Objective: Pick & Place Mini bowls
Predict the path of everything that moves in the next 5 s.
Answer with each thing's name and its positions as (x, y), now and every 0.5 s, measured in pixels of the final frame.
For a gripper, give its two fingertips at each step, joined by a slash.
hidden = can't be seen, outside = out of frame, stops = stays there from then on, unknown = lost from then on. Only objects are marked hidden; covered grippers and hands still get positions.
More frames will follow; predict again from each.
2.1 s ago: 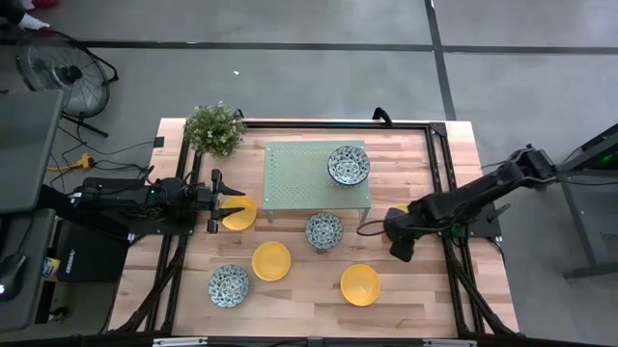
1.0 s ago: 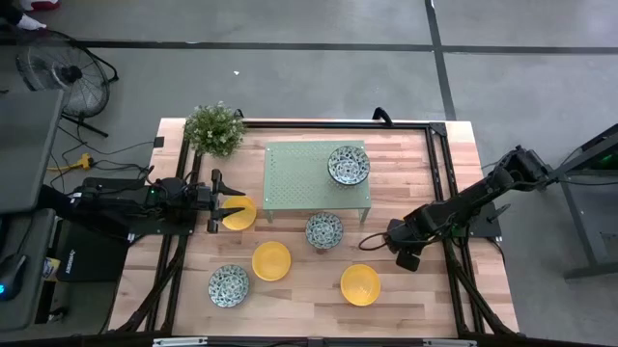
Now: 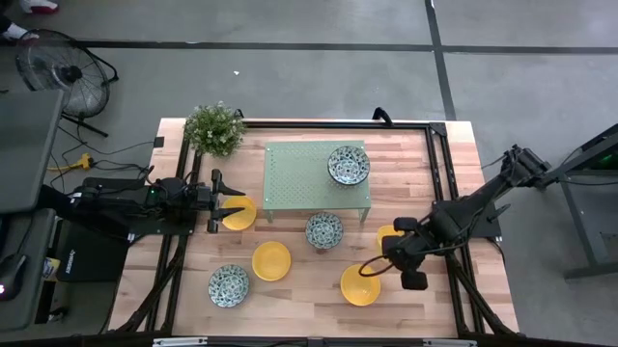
yellow mini bowl: (393, 241) (391, 238) (391, 237) (387, 237) (378, 237) (364, 236) (355, 240) (350, 243) (344, 240) (339, 236) (337, 232)
robot's left gripper: (246, 195)/(245, 208) (245, 203)/(242, 214) (245, 200)/(242, 212) (244, 188)/(245, 201) (248, 196)/(247, 210) (280, 206)/(275, 217) (316, 215)/(307, 223) (334, 230)/(325, 234) (333, 229)/(324, 233) (332, 230)/(323, 233) (325, 232)/(324, 233)
robot's right gripper: (396, 263)/(396, 263) (396, 259)/(396, 258) (396, 259)/(396, 259) (394, 259)/(394, 259) (385, 262)/(385, 262) (377, 257)/(377, 257) (371, 264)/(371, 264) (368, 261)/(368, 261) (361, 257)/(361, 257) (355, 253)/(355, 253) (354, 253)/(354, 253)

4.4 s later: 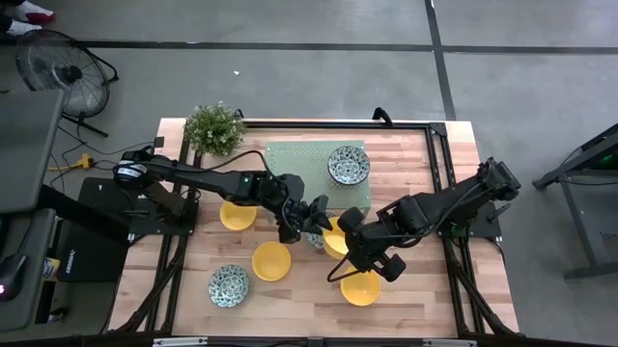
yellow mini bowl: (340, 237) (338, 233) (335, 229) (333, 226) (326, 211) (315, 194) (300, 175) (295, 166) stops
robot's left gripper: (332, 230)/(323, 233) (327, 231)/(324, 232) (323, 232)/(323, 232) (324, 227)/(324, 227) (313, 210)/(313, 210) (295, 202)/(295, 202) (278, 183)/(278, 183) (277, 172)/(277, 172) (278, 170)/(278, 170) (278, 175)/(278, 175) (278, 177)/(277, 177)
robot's right gripper: (355, 253)/(355, 253) (354, 253)/(354, 253) (349, 255)/(346, 251) (349, 245)/(341, 231) (362, 225)/(358, 210) (374, 230)/(371, 214) (379, 224)/(380, 208) (383, 201)/(387, 185) (387, 206)/(391, 193) (387, 212)/(390, 200) (387, 214)/(389, 200)

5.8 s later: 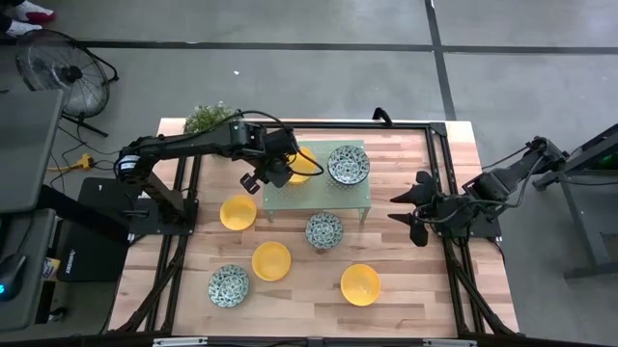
yellow mini bowl: (238, 212) (238, 212) (238, 212) (238, 212) (238, 212) (238, 212) (238, 212) (238, 212) (233, 213) (231, 213) (227, 205)
robot's left gripper: (284, 170)/(278, 175) (274, 166)/(267, 173) (262, 159)/(257, 168) (256, 156)/(252, 165) (239, 172)/(236, 182) (243, 189)/(241, 198) (237, 188)/(236, 196) (234, 195)/(234, 203) (232, 197)/(232, 201) (233, 199)/(233, 199) (229, 188)/(229, 188)

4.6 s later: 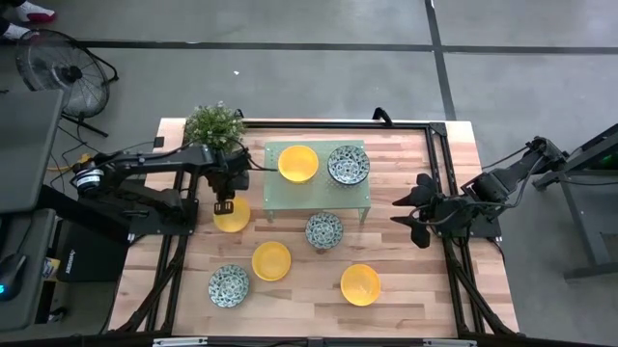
yellow mini bowl: (231, 213) (227, 203) (235, 186) (265, 162) (285, 149) (289, 149) (290, 155) (292, 161) stops
robot's left gripper: (232, 197)/(232, 198) (227, 185)/(227, 185) (234, 167)/(234, 167) (271, 139)/(271, 139) (285, 128)/(285, 128) (293, 133)/(293, 133) (300, 139)/(300, 139) (296, 146)/(296, 146) (296, 147)/(296, 147) (297, 146)/(296, 149) (296, 139)/(294, 146)

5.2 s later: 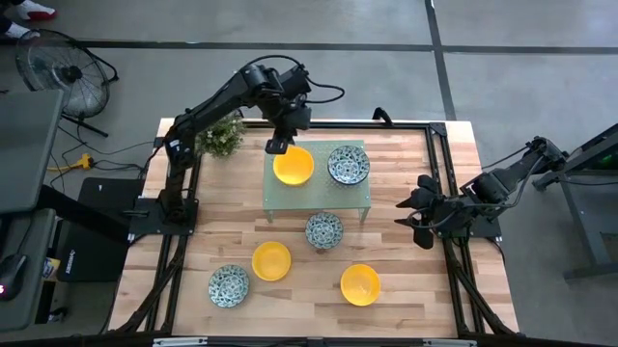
robot's left gripper: (295, 137)/(293, 145) (297, 153)/(294, 161) (267, 199)/(264, 207) (261, 234)/(257, 243) (254, 244)/(252, 253) (262, 255)/(259, 264) (269, 270)/(265, 278) (275, 268)/(273, 276) (280, 272)/(279, 280) (292, 268)/(292, 276) (291, 272)/(295, 279)
robot's right gripper: (394, 221)/(396, 208) (396, 225)/(397, 212) (399, 226)/(400, 213) (398, 226)/(400, 213) (399, 226)/(400, 213) (399, 226)/(399, 213) (399, 226)/(399, 213) (398, 226)/(399, 213) (399, 227)/(399, 214) (405, 237)/(403, 224) (421, 234)/(418, 221)

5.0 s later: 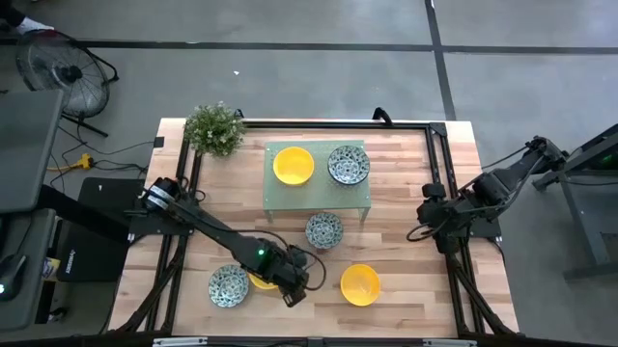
yellow mini bowl: (266, 270) (266, 270) (267, 269) (269, 266) (277, 234) (289, 209) (299, 206) (305, 195) (312, 180) (313, 163) (300, 148)
robot's left gripper: (291, 272)/(295, 279) (281, 275)/(286, 282) (280, 274)/(285, 280) (280, 277)/(281, 280) (280, 253)/(280, 253) (299, 217)/(299, 218) (299, 226)/(299, 226) (300, 217)/(300, 217) (301, 192)/(301, 192) (300, 177)/(300, 177) (281, 165)/(281, 165)
robot's right gripper: (421, 234)/(418, 221) (430, 237)/(426, 224) (434, 240)/(430, 227) stops

